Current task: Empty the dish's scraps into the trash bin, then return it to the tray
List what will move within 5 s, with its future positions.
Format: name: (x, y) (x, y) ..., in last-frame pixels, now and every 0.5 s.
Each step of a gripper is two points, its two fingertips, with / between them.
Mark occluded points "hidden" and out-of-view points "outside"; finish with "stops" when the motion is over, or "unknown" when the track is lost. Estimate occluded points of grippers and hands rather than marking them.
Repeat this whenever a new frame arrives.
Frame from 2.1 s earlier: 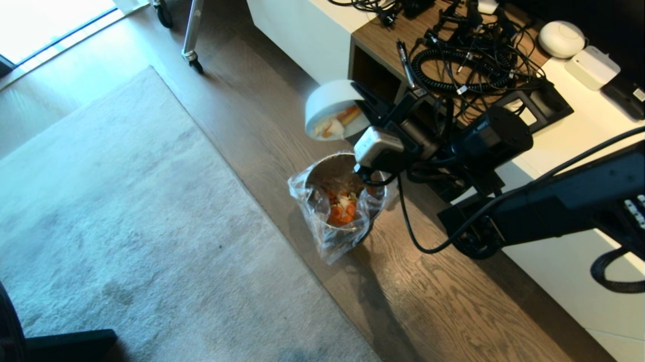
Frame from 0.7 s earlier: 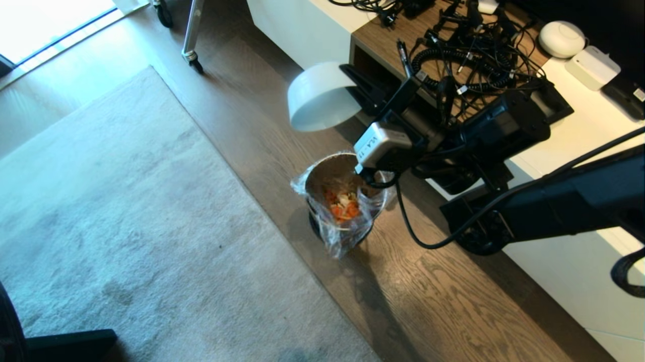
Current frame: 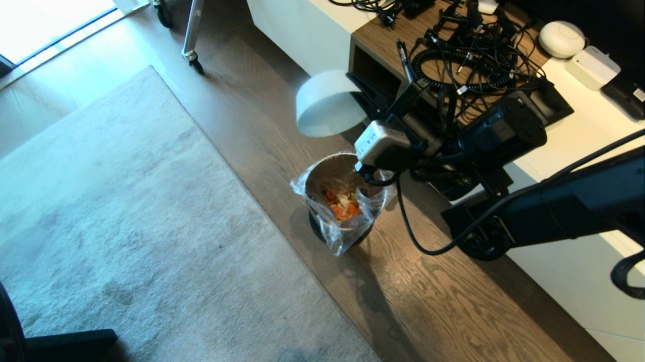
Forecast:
light blue bowl: (331, 104) (362, 119) (397, 133) (436, 146) (469, 182) (501, 218) (552, 272) (601, 324) (628, 349) (630, 354) (622, 356)
robot's right gripper: (346, 77)/(347, 75) (384, 82)/(385, 80) (423, 104)/(424, 103) (464, 125)/(466, 124) (481, 151)/(483, 150) (520, 190)/(522, 189) (585, 261)/(587, 261) (641, 325)/(644, 325) outside outside outside

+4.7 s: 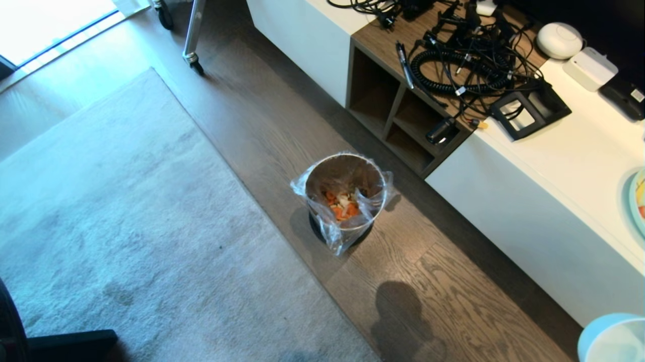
food scraps: (343, 201) (343, 201) (343, 201) (343, 201) (343, 201) (343, 201) (343, 210) (343, 222) (343, 236) (344, 248) hidden

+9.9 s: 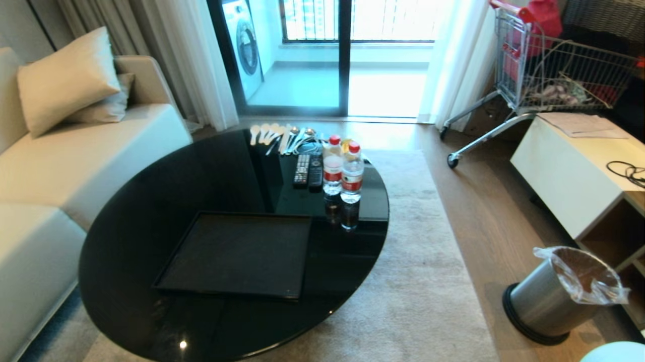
light blue bowl: (620, 358) (620, 358) (620, 358) (620, 358) (620, 358) (616, 353) (604, 340) (593, 326) (478, 276) (378, 249) (349, 253)
robot's right gripper: outside outside outside outside outside outside outside (625, 302)/(627, 300) (482, 244)/(483, 243) (388, 230)/(390, 230) (368, 256)/(369, 256)

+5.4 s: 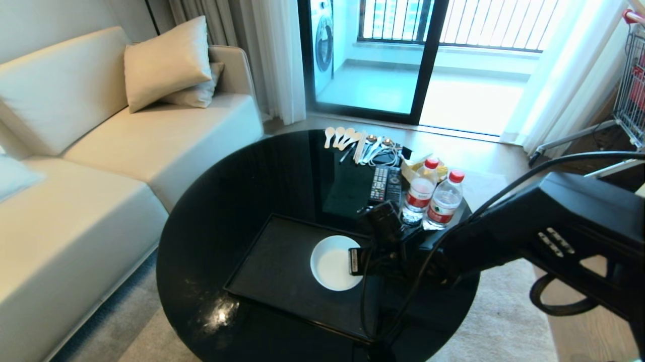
robot's right gripper: (359, 258)/(360, 258) (364, 263)/(365, 263) (362, 266)/(375, 265) (355, 261)/(384, 260) (357, 241)/(393, 239) (382, 239)/(409, 237) (419, 238)/(420, 238) (508, 224)/(509, 224) (632, 259)/(633, 259) outside outside

